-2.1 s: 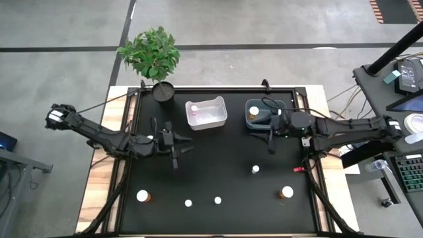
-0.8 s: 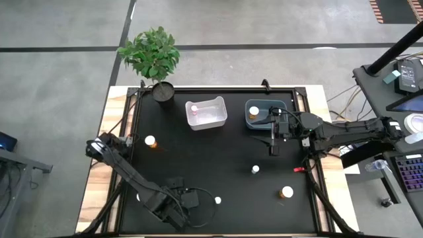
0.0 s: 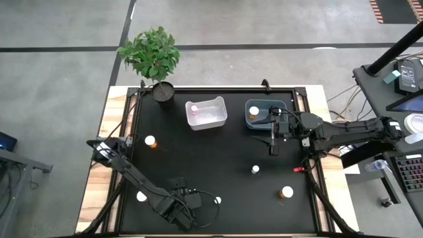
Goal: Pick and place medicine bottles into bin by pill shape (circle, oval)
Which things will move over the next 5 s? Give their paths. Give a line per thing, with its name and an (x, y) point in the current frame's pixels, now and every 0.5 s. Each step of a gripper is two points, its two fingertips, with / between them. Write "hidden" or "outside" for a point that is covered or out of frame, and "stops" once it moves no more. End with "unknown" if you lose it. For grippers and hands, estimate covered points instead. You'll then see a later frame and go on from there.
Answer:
left gripper: (194, 200)/(184, 206) (192, 202)/(186, 206) (193, 198)/(187, 202) (194, 194)/(188, 198) (196, 176)/(192, 181) (199, 140)/(199, 145) (203, 103)/(206, 109) (200, 103)/(203, 109) stops

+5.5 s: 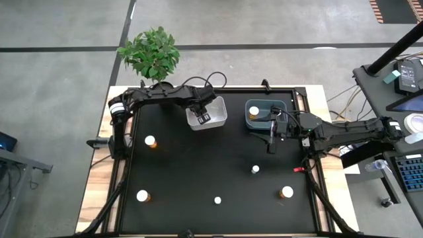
left gripper: (198, 104)/(202, 110) (198, 103)/(202, 112) (198, 102)/(202, 112) (208, 124)/(208, 134) (199, 152)/(196, 163) (180, 147)/(175, 162) (159, 136)/(157, 149) (155, 135)/(153, 149) (154, 135)/(151, 149) (153, 137)/(152, 147) (157, 136)/(156, 145)

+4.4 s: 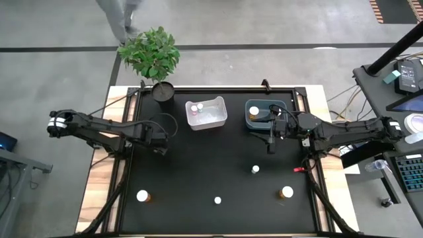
orange white-capped pill bottle: hidden hidden hidden hidden (201, 138) (220, 137) stops
left gripper: (153, 138)/(151, 147) (154, 136)/(153, 145) (170, 136)/(169, 144) (187, 135)/(186, 143) (203, 135)/(203, 142) (221, 133)/(221, 142) (222, 132)/(222, 141) (222, 132)/(222, 140) (223, 132)/(223, 140) (223, 132)/(223, 141) (219, 128)/(220, 142)
right gripper: (251, 121)/(249, 133) (251, 121)/(249, 133) (250, 121)/(249, 133) (250, 122)/(248, 134) (248, 125)/(247, 137) (240, 137)/(240, 149) (231, 135)/(231, 149) (227, 130)/(227, 148) (223, 131)/(222, 145) stops

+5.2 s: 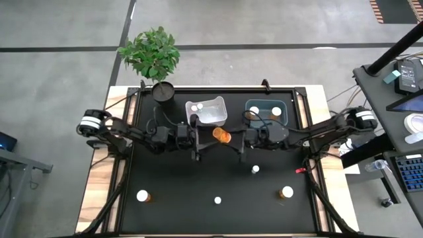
orange white-capped pill bottle: (221, 135) (238, 128) (254, 122) (271, 115) (269, 116) (270, 120) stops
left gripper: (217, 126)/(219, 142) (211, 125)/(213, 141) (205, 124)/(207, 140) (199, 123)/(201, 139) (199, 123)/(201, 139) (199, 123)/(201, 139) (199, 123)/(201, 139) (199, 123)/(201, 140) (200, 125)/(201, 142) (203, 132)/(203, 148) (207, 137)/(207, 154)
right gripper: (222, 132)/(221, 142) (238, 125)/(236, 134) (254, 118)/(251, 126) (270, 111)/(266, 118) (269, 112)/(265, 120) (270, 111)/(263, 122) (272, 111)/(264, 122) (275, 112)/(267, 123) (276, 116)/(269, 128) (270, 128)/(267, 141) (263, 145)/(265, 158)

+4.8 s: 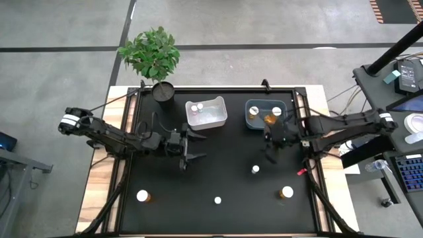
small clear white-capped bottle: (255, 170) (255, 170) (255, 170) (255, 170) (255, 170) (252, 168) (247, 164) (228, 144) (209, 120) (208, 106) (208, 106)
left gripper: (207, 138)/(206, 155) (208, 136)/(207, 152) (209, 134)/(208, 150) (208, 132)/(209, 148) (208, 132)/(210, 148) (207, 131)/(208, 148) (206, 131)/(206, 147) (196, 130)/(198, 147) (190, 130)/(190, 148) (186, 140)/(185, 157) (186, 141)/(184, 159)
right gripper: (265, 140)/(266, 153) (261, 152)/(263, 165) (257, 165)/(260, 177) (254, 164)/(258, 177) (252, 165)/(254, 176) (249, 165)/(252, 173) (245, 161)/(247, 169) (227, 141)/(227, 149) (209, 117)/(206, 123) (209, 104)/(206, 110) (210, 104)/(206, 110)

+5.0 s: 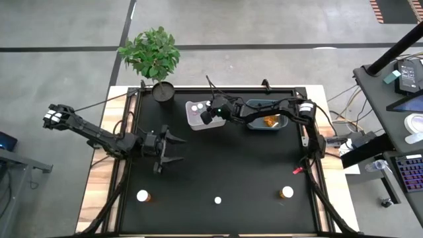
small clear white-capped bottle: (208, 106) (208, 106) (208, 106) (206, 106) (206, 107) (206, 108) (207, 111) (208, 113) stops
left gripper: (186, 141)/(184, 159) (186, 140)/(184, 157) (186, 140)/(184, 157) (185, 140)/(184, 157) (185, 140)/(184, 157) (185, 140)/(184, 158) (185, 141)/(184, 158) (186, 141)/(184, 158) (184, 149)/(181, 165) (178, 168)/(171, 181) (173, 187)/(161, 197)
right gripper: (210, 104)/(206, 110) (209, 104)/(206, 110) (209, 104)/(206, 110) (208, 104)/(204, 110) (208, 104)/(204, 111) (209, 106)/(205, 114) (212, 111)/(209, 121) (215, 116)/(213, 127) (217, 119)/(215, 132) stops

